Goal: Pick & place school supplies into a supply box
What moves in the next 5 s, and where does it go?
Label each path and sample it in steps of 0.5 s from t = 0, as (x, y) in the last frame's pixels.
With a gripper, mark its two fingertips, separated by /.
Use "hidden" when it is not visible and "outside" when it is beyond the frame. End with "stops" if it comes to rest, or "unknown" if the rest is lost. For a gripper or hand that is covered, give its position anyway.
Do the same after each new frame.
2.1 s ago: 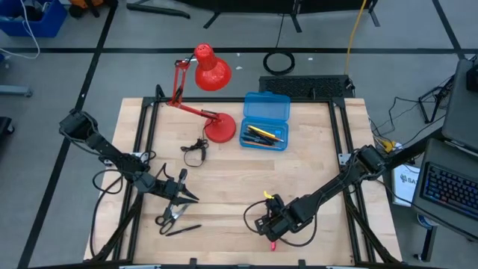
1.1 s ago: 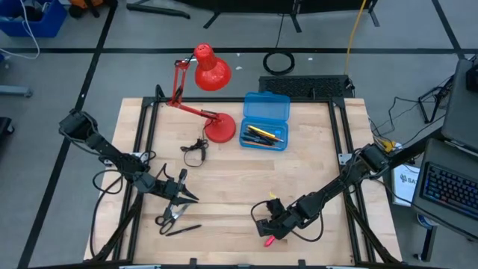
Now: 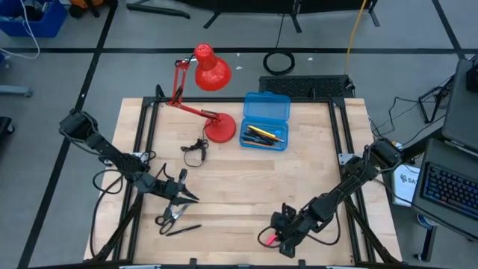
pink pen: (276, 235) (276, 235) (276, 235) (276, 235) (276, 235) (274, 234) (269, 227) (262, 213) (258, 195) (256, 176) (259, 170)
robot's left gripper: (199, 200)/(198, 202) (200, 198)/(199, 200) (201, 195)/(200, 197) (201, 192)/(201, 194) stops
robot's right gripper: (274, 241)/(275, 237) (276, 237)/(276, 234) (275, 238)/(275, 236) (275, 239)/(274, 235) (278, 239)/(276, 230) (276, 235)/(275, 232) (271, 225)/(271, 224) (263, 211)/(263, 211) (257, 195)/(257, 194) (255, 178)/(255, 177) (253, 165)/(253, 165)

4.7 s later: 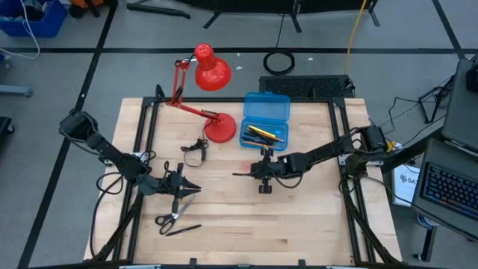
pink pen: (256, 167) (261, 171) (261, 172) (261, 172) (261, 172) (261, 172) (260, 171) (259, 170) (258, 169) (257, 165) (256, 155)
robot's right gripper: (254, 170)/(254, 170) (253, 164)/(253, 164) (254, 170)/(254, 170) (263, 175)/(264, 167) (266, 175)/(266, 168) (266, 176)/(266, 171) (266, 173)/(266, 173) (266, 173)/(266, 172) (263, 169)/(263, 168) (262, 165)/(262, 164) (263, 153)/(263, 152)

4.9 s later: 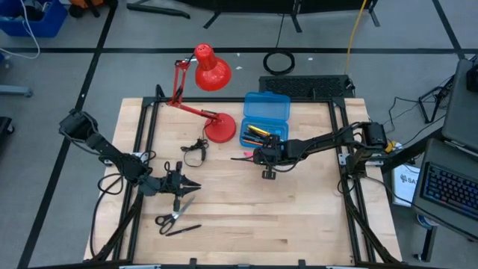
pink pen: (257, 158) (255, 147) (253, 137) stops
robot's left gripper: (201, 186)/(201, 188) (201, 186)/(201, 188) (201, 186)/(201, 188) (201, 183)/(201, 186) (200, 189)/(200, 191) (197, 202)/(197, 203) (198, 200)/(198, 201) (191, 201)/(190, 204) (186, 203)/(185, 205) stops
robot's right gripper: (263, 156)/(263, 156) (261, 143)/(261, 143) (262, 135)/(262, 135) (240, 151)/(240, 151) (233, 167)/(233, 166) (233, 170)/(233, 169) (229, 199)/(228, 195) (209, 224)/(206, 216) (198, 230)/(195, 222) (196, 234)/(193, 226) (194, 234)/(191, 226)

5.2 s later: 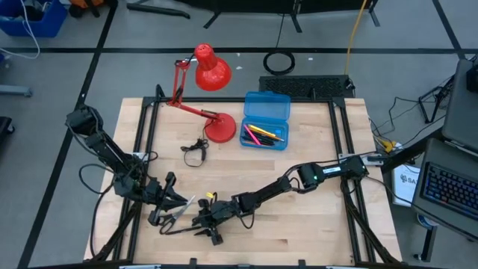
black pen: (184, 230) (183, 230) (184, 232) (184, 231) (184, 229) (181, 227) (183, 214) (194, 195) (211, 172) (231, 149) (246, 132)
robot's right gripper: (195, 232)/(192, 224) (195, 227)/(194, 224) (195, 225)/(195, 224) (194, 225)/(194, 224) (193, 225)/(193, 224) (190, 225)/(190, 224) (190, 214)/(190, 213) (199, 196)/(198, 195) (221, 173)/(221, 172) (239, 150)/(240, 149) (251, 133)/(251, 132)

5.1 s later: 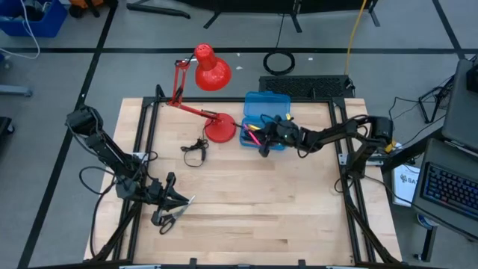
black pen: (248, 129) (258, 134) stops
robot's left gripper: (188, 202)/(188, 204) (188, 201)/(188, 204) (188, 201)/(188, 204) (189, 198)/(188, 200) (195, 187)/(195, 189) (195, 186)/(196, 187) (191, 190)/(192, 192) (182, 200)/(183, 201) (172, 203)/(175, 209) (158, 207)/(162, 214) (158, 215)/(161, 221)
robot's right gripper: (254, 132)/(254, 131) (264, 134)/(264, 133) (264, 135)/(266, 132) (256, 135)/(259, 129) (251, 153)/(252, 147) (250, 158)/(251, 152) (251, 156)/(252, 150) (251, 154)/(252, 148) stops

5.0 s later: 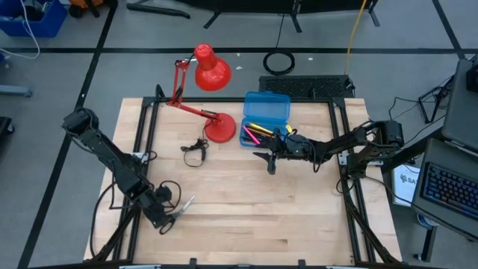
black-handled scissors: (174, 215) (174, 215) (174, 215) (174, 215) (174, 215) (174, 212) (178, 212) (189, 208) (199, 205) (209, 199) (217, 191)
robot's left gripper: (158, 215)/(161, 221) (155, 213)/(159, 218) (156, 214)/(159, 220) (159, 213)/(162, 219) (160, 211)/(163, 217) (162, 212)/(162, 213) (167, 212)/(167, 212) (176, 210)/(176, 211) (186, 205)/(186, 206) (198, 200)/(198, 200) (203, 190)/(203, 191)

